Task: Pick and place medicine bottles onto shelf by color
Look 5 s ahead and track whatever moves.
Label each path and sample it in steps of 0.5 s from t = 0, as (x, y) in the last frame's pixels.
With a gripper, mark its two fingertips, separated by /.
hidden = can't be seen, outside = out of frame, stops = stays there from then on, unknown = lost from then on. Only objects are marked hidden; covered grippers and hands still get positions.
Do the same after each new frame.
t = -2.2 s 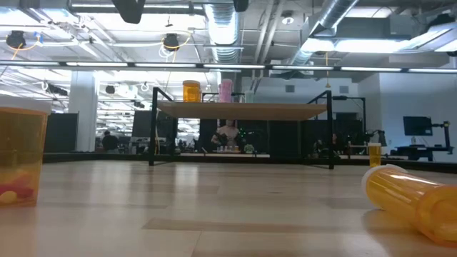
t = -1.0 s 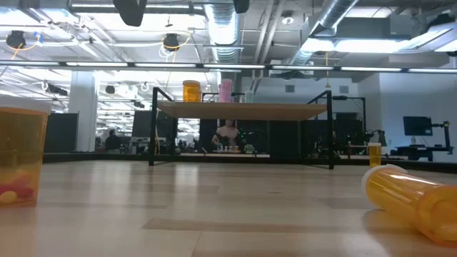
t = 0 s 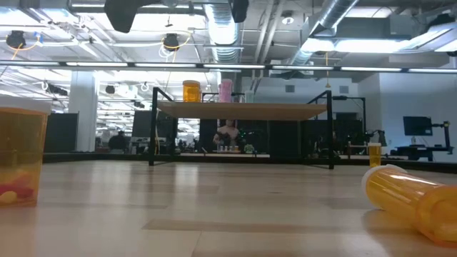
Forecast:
translucent green medicine bottle: (170, 1) (178, 16) (205, 31) (236, 34) (244, 59) (253, 84) (251, 89) (251, 91) stops
robot's left gripper: outside (162, 16)/outside (131, 33)/(134, 17) (128, 37)/(131, 20) (129, 36)/(134, 21) (139, 46)/(149, 36) (141, 51)/(150, 41) stops
robot's right gripper: outside outside/(185, 4) (201, 28)/(205, 36) (240, 17)/(243, 23) (253, 40)/(256, 44) (251, 76)/(255, 78) (249, 79)/(253, 82) (248, 81)/(252, 84) stops

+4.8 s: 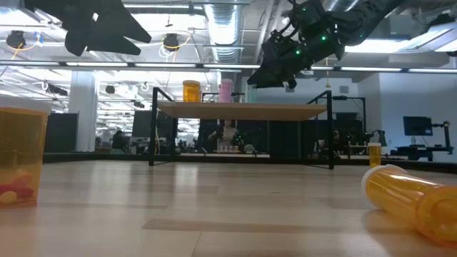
robot's left gripper: (141, 52)/(150, 41) (141, 52)/(150, 41) (144, 55)/(154, 44) (170, 62)/(179, 52) (188, 64)/(196, 55) (195, 50)/(201, 38) (192, 47)/(196, 34) (191, 48)/(197, 38) (196, 32)/(200, 16) (192, 34)/(197, 18) (190, 37)/(197, 23)
robot's right gripper: (248, 83)/(253, 87) (253, 77)/(259, 82) (268, 50)/(272, 57) (279, 11)/(279, 21) (292, 41)/(293, 48) (296, 35)/(294, 47) (288, 58)/(287, 70) (284, 55)/(283, 65) (309, 52)/(306, 64) (350, 102)/(361, 103) (358, 91)/(367, 93)

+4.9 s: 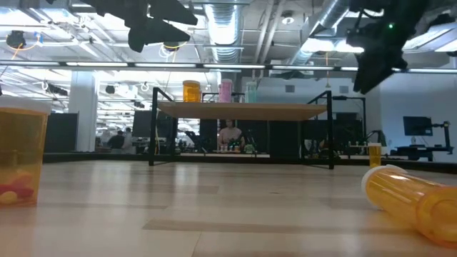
small amber medicine bottle with white cap: (375, 157) (375, 157) (375, 157) (375, 157) (386, 157) (420, 167) (452, 171) stops
robot's right gripper: (354, 93)/(362, 95) (368, 118)/(376, 120) (370, 137)/(379, 138) (367, 142)/(375, 142) (371, 145)/(379, 145) (378, 150)/(385, 150) (366, 107)/(372, 111) (403, 95)/(400, 106) outside outside outside

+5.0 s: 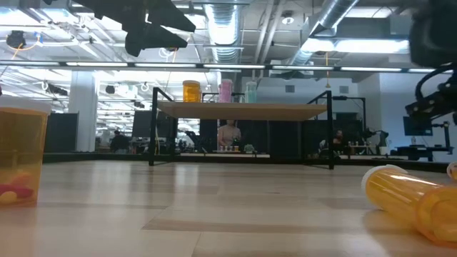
small amber medicine bottle with white cap: (456, 172) (456, 172) (453, 172) (440, 172) (427, 171) (425, 171) (423, 171) (419, 171) hidden hidden hidden
robot's left gripper: (188, 44)/(194, 30) (188, 44)/(195, 30) (188, 44)/(195, 30) (188, 44)/(195, 30) (187, 44)/(194, 30) (188, 44)/(194, 30) (188, 44)/(195, 29) (188, 44)/(195, 30) (188, 44)/(195, 29) (192, 37)/(196, 20) outside
robot's right gripper: outside outside outside (403, 158)/(405, 159) (401, 157)/(404, 158) (420, 158)/(423, 160) (428, 167)/(438, 170) (427, 178)/(435, 177) (421, 174)/(423, 175) (320, 60)/(319, 70) outside

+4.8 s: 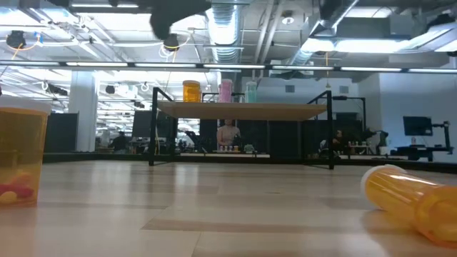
robot's left gripper: (210, 7)/outside outside outside outside outside outside outside outside outside outside (234, 10)/(236, 1)
robot's right gripper: outside outside outside outside outside outside outside outside outside outside/(247, 4) outside

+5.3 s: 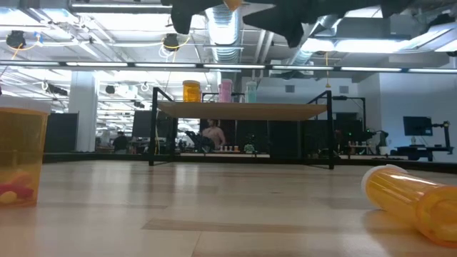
small amber medicine bottle with white cap: (233, 1) (231, 0) hidden (219, 1) (217, 6) (215, 12) (214, 15) (214, 8) (215, 4) (216, 4) (219, 15)
robot's left gripper: outside outside outside outside (233, 10)/(234, 0) (232, 13)/(232, 3) (231, 14)/(231, 5) (233, 1)/outside (233, 1)/outside (234, 3)/outside (230, 23)/(232, 5)
robot's right gripper: outside/(245, 22) outside/(243, 20) outside/(237, 14) (245, 1)/(246, 24) outside/(257, 6) outside/(226, 1) outside outside outside outside outside/(228, 1)

